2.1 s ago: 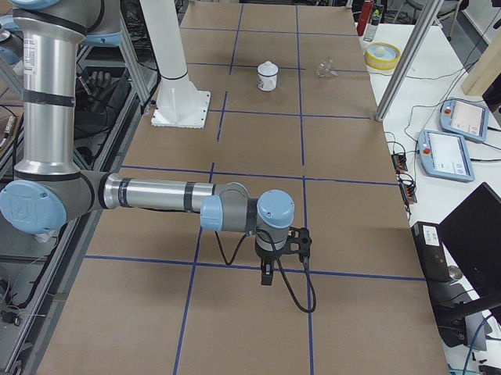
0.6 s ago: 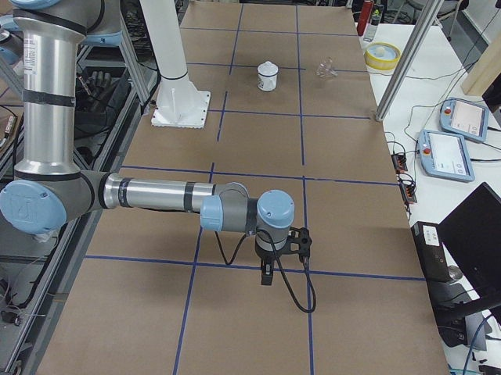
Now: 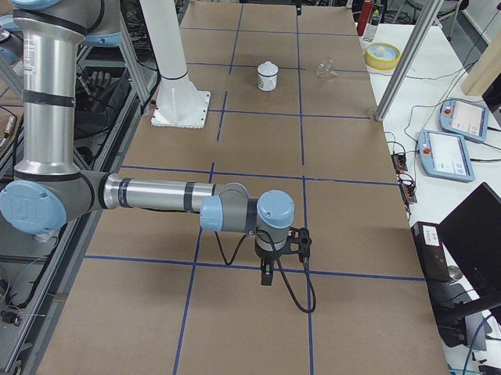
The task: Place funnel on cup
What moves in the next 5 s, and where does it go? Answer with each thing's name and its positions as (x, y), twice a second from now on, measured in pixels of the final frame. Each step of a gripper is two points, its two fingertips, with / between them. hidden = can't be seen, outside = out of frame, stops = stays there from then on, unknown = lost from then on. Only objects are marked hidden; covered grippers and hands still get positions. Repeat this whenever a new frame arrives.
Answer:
white lid with knob: (268, 68) (268, 68) (268, 68) (268, 68) (268, 68) (268, 68) (268, 68) (268, 67) (267, 64) (267, 62) (256, 45)
robot's left gripper: (298, 14)/(297, 19) (285, 42)/(287, 48) (270, 58)/(274, 66) (267, 62)/(270, 70) (266, 61)/(269, 70) (266, 62)/(269, 71) (266, 62)/(268, 71) (265, 62)/(267, 71) (265, 66)/(266, 70) (264, 61)/(265, 64) (254, 40)/(254, 43)

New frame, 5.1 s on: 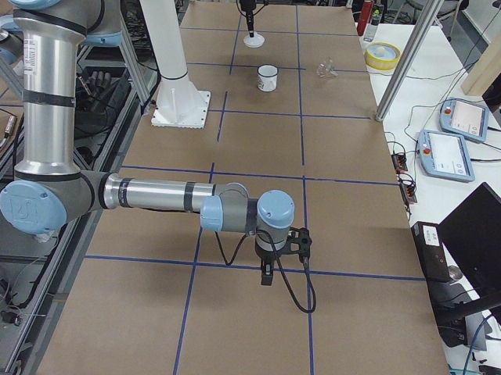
white lid with knob: (254, 40) (252, 51) (251, 61) (250, 70) stops
robot's left gripper: (251, 37)/(251, 40) (247, 50)/(247, 54) (248, 65)/(248, 68) (247, 66)/(247, 69) (248, 66)/(248, 70) (254, 57)/(255, 64) (274, 44)/(282, 47) (296, 59)/(308, 55) (316, 67)/(328, 60) (321, 68)/(333, 60) (326, 67)/(332, 63)

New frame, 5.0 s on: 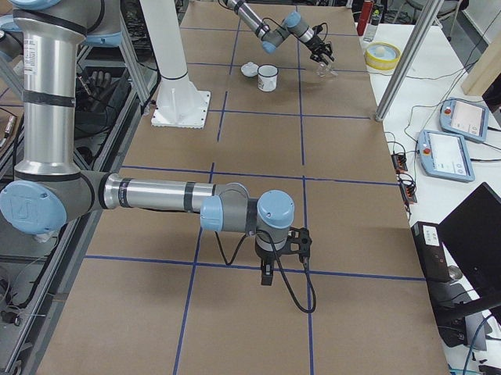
clear funnel: (326, 69) (327, 59) (327, 49) (322, 40) (300, 31) (282, 30) (273, 45) (265, 60) (265, 62) (266, 65) (267, 68)
robot's left gripper: (325, 67)/(332, 62) (332, 62)/(332, 62) (337, 48)/(338, 47) (326, 29)/(326, 29) (306, 21)/(307, 20) (288, 32)/(288, 32) (271, 54)/(271, 55) (269, 65)/(269, 66) (270, 72)/(270, 72) (267, 74)/(267, 75) (267, 75)/(267, 75)

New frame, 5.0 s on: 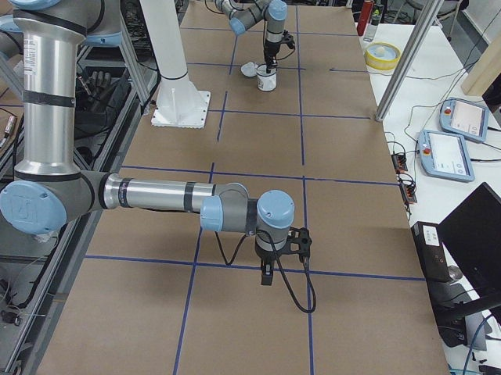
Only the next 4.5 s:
robot's left gripper: (267, 75)/(267, 75) (267, 76)/(267, 76) (267, 75)/(269, 78) (269, 64)/(275, 74) (282, 38)/(284, 45) (292, 8)/(291, 16) outside outside stops

